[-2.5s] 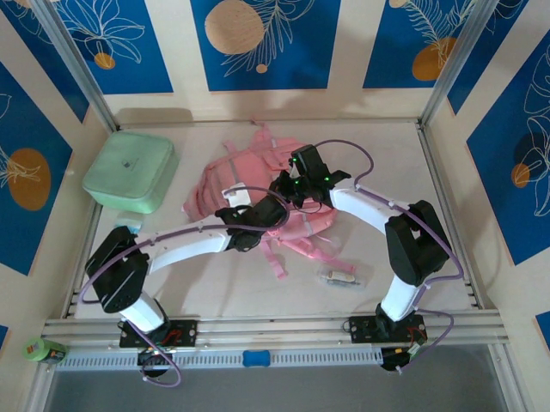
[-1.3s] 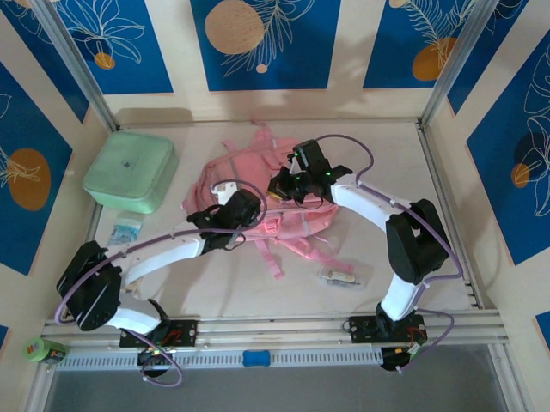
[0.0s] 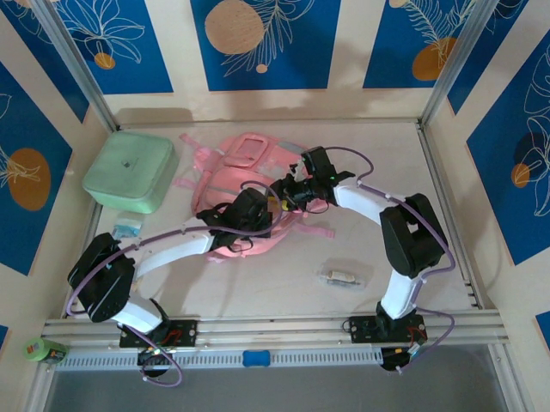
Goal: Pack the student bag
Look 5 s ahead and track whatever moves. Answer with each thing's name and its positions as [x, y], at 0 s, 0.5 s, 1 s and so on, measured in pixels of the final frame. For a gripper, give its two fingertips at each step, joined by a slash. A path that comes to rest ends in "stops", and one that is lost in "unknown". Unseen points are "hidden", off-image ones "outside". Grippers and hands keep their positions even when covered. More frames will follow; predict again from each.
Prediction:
pink backpack: [254, 194] [258, 196] [266, 196] [257, 195] stops
robot's left gripper: [268, 222]/[268, 222] [250, 222]/[250, 222] [271, 229]/[271, 229] [269, 232]/[269, 232] [237, 219]/[238, 219] [227, 224]/[227, 224] [225, 231]/[238, 231] [270, 267]/[287, 267] [308, 274]/[324, 271] [320, 282]/[337, 277] [311, 264]/[328, 259]
robot's right gripper: [267, 197]/[273, 203] [293, 196]/[293, 196] [300, 172]/[303, 174] [289, 193]/[295, 197] [287, 196]/[287, 196] [293, 192]/[293, 192] [303, 199]/[322, 210] [343, 241]/[369, 260] [347, 253]/[370, 275] [343, 256]/[365, 278] [336, 258]/[357, 279]

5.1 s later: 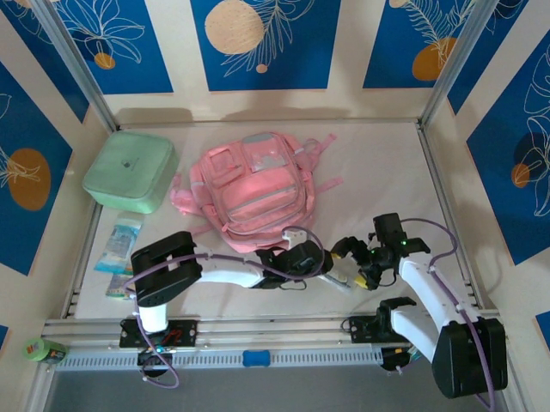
small clear plastic case: [336, 276] [333, 274] [332, 274] [329, 275] [326, 278] [321, 278] [319, 278] [318, 277] [319, 268] [321, 255] [322, 242]
robot's left gripper: [311, 262]/[327, 258] [289, 234]/[302, 230] [266, 243]/[283, 240] [247, 243]/[268, 239] [233, 247]/[262, 244] [225, 248]/[254, 243] [222, 247]/[251, 242] [224, 247]/[253, 243] [232, 215]/[263, 225] [250, 202]/[270, 226] [247, 190]/[261, 205]
robot's right gripper: [334, 257]/[356, 278] [333, 251]/[354, 273] [328, 266]/[353, 284] [311, 265]/[340, 279] [318, 274]/[347, 283] [302, 284]/[331, 285] [310, 288]/[331, 286] [312, 287]/[327, 286] [318, 272]/[332, 273] [316, 250]/[331, 251] [317, 248]/[331, 249]

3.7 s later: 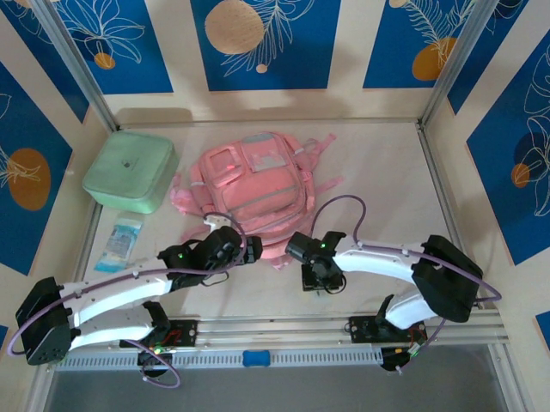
pink backpack: [253, 192] [253, 192] [253, 192] [253, 192] [256, 195] [265, 205] [266, 206] [264, 205] [262, 202] stops
small clear plastic case: [318, 276] [320, 263] [321, 250] [323, 237] [309, 222] [298, 208] [296, 209] [292, 210] [284, 206] hidden hidden
robot's left gripper: [225, 244]/[255, 241] [240, 199]/[269, 217] [254, 196]/[270, 216] [251, 191]/[260, 200] [265, 193]/[265, 193] [282, 192]/[283, 193] [280, 189]/[281, 189] stops
robot's right gripper: [313, 285]/[327, 284] [319, 263]/[334, 264] [317, 249]/[331, 250] [318, 247]/[332, 248] [305, 235]/[319, 235] [291, 215]/[305, 216] [288, 211]/[306, 214] [293, 225]/[302, 228] [281, 214]/[292, 218] [288, 214]/[297, 217] [278, 207]/[282, 209]

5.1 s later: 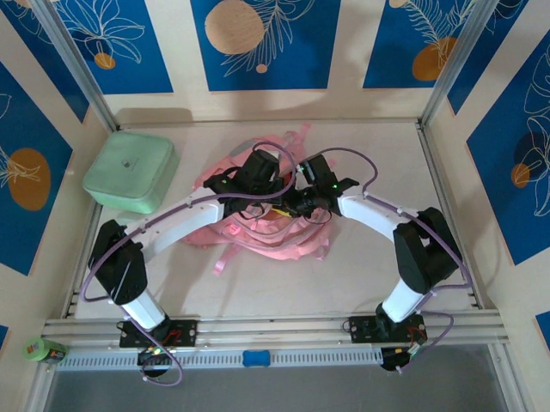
pink backpack: [262, 200] [262, 199] [262, 199] [262, 198] [262, 198] [262, 197] [261, 196] [259, 194] [259, 192] stops
robot's left gripper: [279, 188]/[280, 188] [279, 188]/[287, 188] [241, 185]/[256, 182] [229, 208]/[242, 203] [226, 219]/[235, 212] [228, 220]/[233, 215] [220, 211]/[225, 206] [219, 215]/[227, 208] [244, 231]/[252, 220] [247, 219]/[250, 214] [247, 214]/[250, 209]
robot's right gripper: [274, 207]/[277, 209] [299, 196]/[307, 200] [283, 229]/[301, 230] [251, 232]/[265, 232] [259, 232]/[263, 232] [268, 233]/[268, 233] [290, 226]/[291, 226] [284, 229]/[284, 228] [282, 226]/[282, 225] [282, 224]/[283, 223] [273, 221]/[281, 218]

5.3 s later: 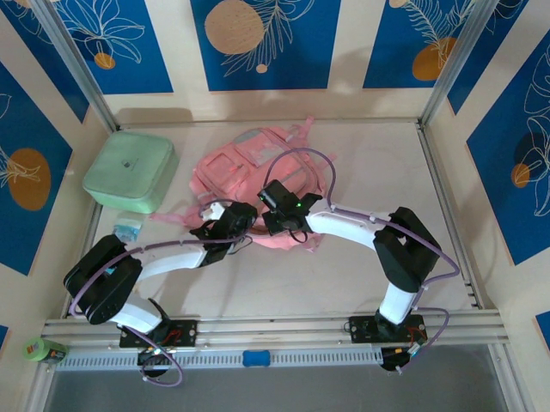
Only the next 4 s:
pink backpack: [259, 188] [256, 191] [254, 193] [251, 195] [249, 197] stops
robot's left gripper: [245, 218]/[250, 209] [252, 210]/[255, 205] [245, 209]/[245, 209] [215, 210]/[215, 210] [213, 207]/[214, 206] [162, 210]/[190, 199] [145, 221]/[176, 218] [165, 194]/[195, 197] [164, 197]/[193, 198]
robot's right gripper: [277, 218]/[278, 218] [278, 219]/[278, 218] [295, 210]/[295, 210] [293, 213]/[293, 213] [293, 204]/[298, 203] [341, 192]/[369, 195] [360, 198]/[388, 203] [347, 195]/[374, 194] [347, 195]/[374, 194]

